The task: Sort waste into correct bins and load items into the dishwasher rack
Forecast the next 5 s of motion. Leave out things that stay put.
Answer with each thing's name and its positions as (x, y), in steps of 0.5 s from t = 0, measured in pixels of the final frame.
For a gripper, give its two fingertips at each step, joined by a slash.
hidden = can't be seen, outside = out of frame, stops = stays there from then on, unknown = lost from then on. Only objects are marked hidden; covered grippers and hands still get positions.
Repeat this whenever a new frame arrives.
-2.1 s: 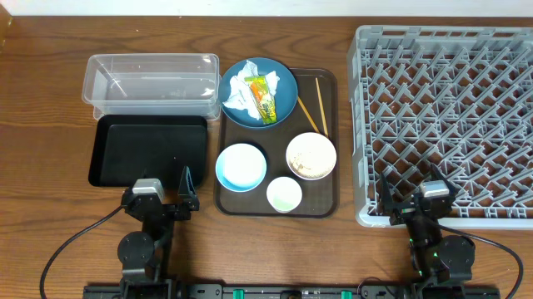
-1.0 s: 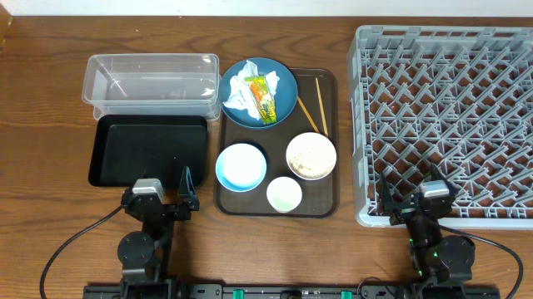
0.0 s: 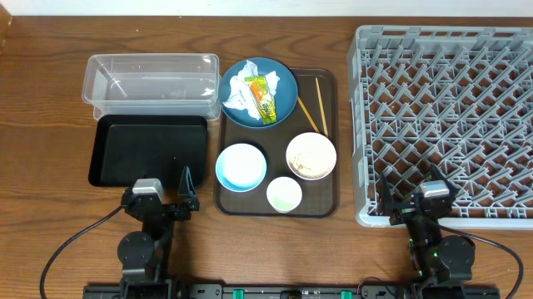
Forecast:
crumpled white napkin: (249, 90) (249, 90) (249, 90) (249, 90) (249, 90) (249, 90) (249, 90) (251, 91) (258, 91) (249, 81) (206, 82)
yellow-green snack wrapper: (262, 99) (262, 99) (262, 99) (262, 99) (262, 99) (262, 99) (262, 99) (262, 98) (261, 92) (251, 81) (212, 83)
robot's left gripper: (149, 169)/(188, 168) (149, 169)/(188, 168) (151, 165)/(191, 167) (143, 117)/(188, 123) (164, 53)/(207, 59) (241, 52)/(275, 65) (248, 77)/(278, 89) (245, 89)/(274, 100) (260, 94)/(261, 94) (249, 45)/(250, 45) (177, 61)/(178, 61)
robot's right gripper: (382, 173)/(429, 166) (380, 174)/(425, 165) (380, 172)/(426, 162) (397, 145)/(454, 131) (385, 93)/(435, 74) (371, 93)/(414, 75) (370, 100)/(413, 84) stops

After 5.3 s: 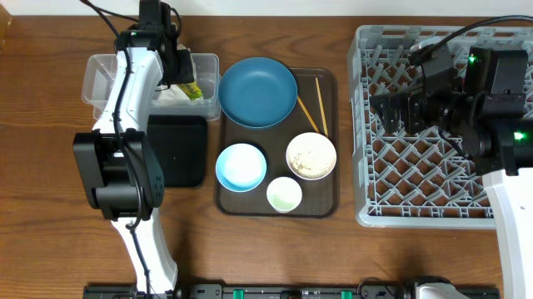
pale pink bowl: (311, 156) (311, 156) (311, 156) (311, 156) (311, 156) (311, 156) (311, 156) (311, 156) (311, 156) (311, 156) (304, 146)
robot's left gripper: (168, 74)/(189, 72) (154, 60)/(183, 57) (211, 88)/(240, 89) (240, 99)/(269, 102) (247, 100)/(275, 103) (278, 126)/(307, 130) (323, 155)/(347, 168) (330, 169)/(349, 183) (325, 173)/(339, 184) (331, 176)/(334, 178) (337, 159)/(338, 160)
robot's right gripper: (371, 100)/(414, 83) (371, 99)/(414, 83) (371, 100)/(414, 83) (371, 100)/(414, 83) (368, 88)/(410, 79) (372, 86)/(415, 81) (415, 82)/(457, 92) stops

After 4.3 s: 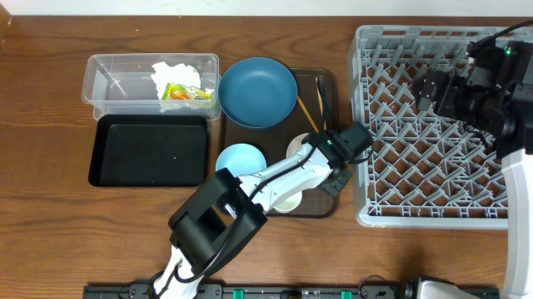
pale pink bowl: (311, 156) (311, 156) (289, 125) (245, 126) (200, 127) (173, 130) (155, 133) (143, 134) (151, 134) (172, 130) (228, 119)
white rice: hidden hidden hidden hidden (173, 141) (164, 153) (156, 164) stops
robot's left gripper: (329, 175)/(335, 181) (338, 168)/(338, 169) (319, 128)/(320, 128) (236, 123)/(237, 123) (197, 108)/(197, 107) (167, 120)/(167, 120) (144, 117)/(144, 117) (134, 118)/(134, 117) (139, 117)/(139, 117) (163, 112)/(163, 112) (252, 108)/(253, 108)

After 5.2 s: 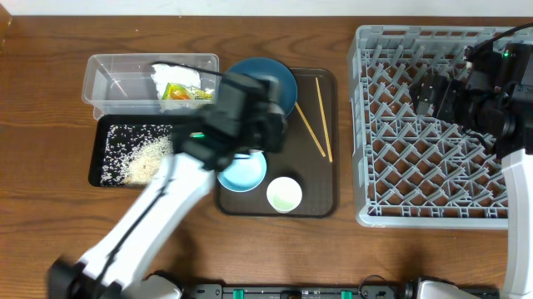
pale pink bowl: (254, 115) (291, 137) (301, 148) (317, 168) (314, 169) (313, 168) (314, 168) (313, 166) stops
pale green cup: (284, 194) (284, 194) (284, 194) (284, 194) (284, 194) (284, 194) (283, 193) (289, 167) (300, 123) (296, 106) (289, 98)
robot's left gripper: (288, 123)/(289, 123) (318, 148)/(319, 148) (325, 156)/(328, 159) (309, 156)/(322, 165) (279, 164)/(299, 172) (266, 181)/(286, 184) (266, 190)/(276, 192) (272, 174)/(273, 174) (295, 117)/(295, 117) (279, 96)/(279, 97) (278, 97)/(278, 97)
robot's right gripper: (411, 89)/(454, 100) (411, 90)/(453, 101) (411, 90)/(453, 101) (411, 91)/(453, 102) (411, 90)/(453, 101) (411, 91)/(453, 102) (411, 91)/(453, 102) (407, 89)/(449, 99) (361, 93)/(384, 73) (347, 121)/(351, 78) (322, 116)/(321, 71)

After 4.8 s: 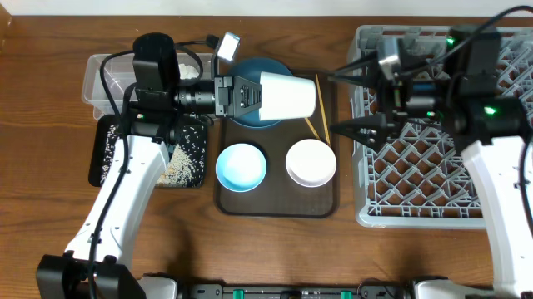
pale green cup: (287, 96) (293, 101) (295, 101) (295, 99) (304, 94) (339, 85) (406, 90) (429, 124) (427, 144) (424, 159) (415, 168)
robot's left gripper: (278, 95)/(278, 95) (283, 100)/(283, 101) (286, 100)/(286, 100) (286, 99)/(286, 99) (285, 98)/(286, 98) (286, 97)/(286, 98) (277, 101)/(280, 102) (210, 121)/(221, 118) (197, 123)/(209, 121) stops
robot's right gripper: (330, 125)/(329, 77) (319, 115)/(313, 73) (300, 124)/(293, 87) (293, 119)/(290, 90) (295, 115)/(292, 90) (348, 79)/(355, 66) (406, 97)/(434, 101) (416, 133)/(446, 140) (410, 142)/(437, 148) (412, 154)/(437, 160) (399, 160)/(436, 170)

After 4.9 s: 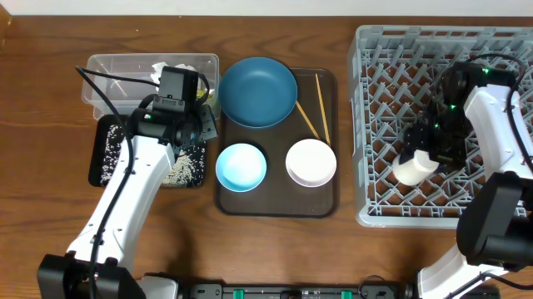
pale pink bowl: (311, 163) (311, 163) (311, 163) (311, 163) (310, 161) (326, 126) (372, 42) hidden (441, 39) (427, 47) (410, 62)
robot's left gripper: (196, 123)/(209, 121) (196, 123)/(209, 121) (195, 124)/(207, 121) (178, 124)/(191, 120) (178, 124)/(191, 120) (169, 128)/(200, 118) stops
robot's right gripper: (401, 162)/(434, 170) (396, 109)/(431, 117) (313, 110)/(339, 103) (319, 140)/(333, 133) (328, 150)/(328, 150) (327, 129)/(327, 129) (415, 35)/(415, 35) (482, 21)/(482, 21) (460, 31)/(460, 31) (430, 42)/(430, 42) (395, 59)/(412, 46)

